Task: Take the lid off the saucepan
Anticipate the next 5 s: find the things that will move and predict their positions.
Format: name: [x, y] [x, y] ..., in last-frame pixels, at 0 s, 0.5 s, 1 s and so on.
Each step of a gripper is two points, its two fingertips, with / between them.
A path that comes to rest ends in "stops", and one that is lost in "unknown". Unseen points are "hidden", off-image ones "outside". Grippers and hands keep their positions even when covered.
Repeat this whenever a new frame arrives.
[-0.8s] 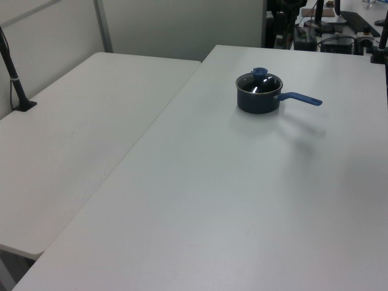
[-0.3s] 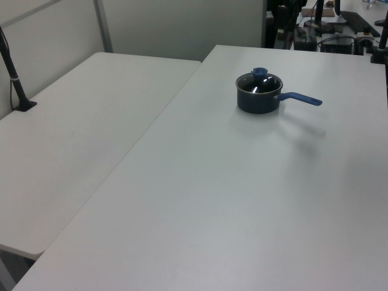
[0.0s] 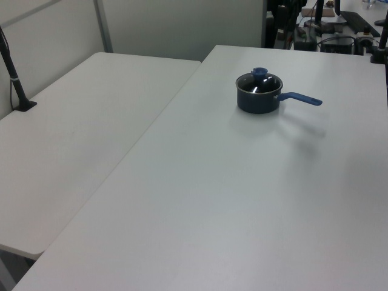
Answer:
glass lid with blue knob: [259, 82] [259, 82] [259, 82] [259, 82] [259, 82] [260, 82] [260, 80] [271, 73] [300, 65] [317, 75] [313, 89]
robot gripper: [280, 40]/[291, 36] [268, 48]/[283, 40] [258, 64]/[274, 55] [258, 74]/[274, 61] [257, 78]/[272, 64] [255, 78]/[268, 67] [256, 81]/[265, 72] [267, 72]/[275, 64] [298, 62]/[304, 56] [316, 72]/[321, 65] [313, 87]/[317, 79]

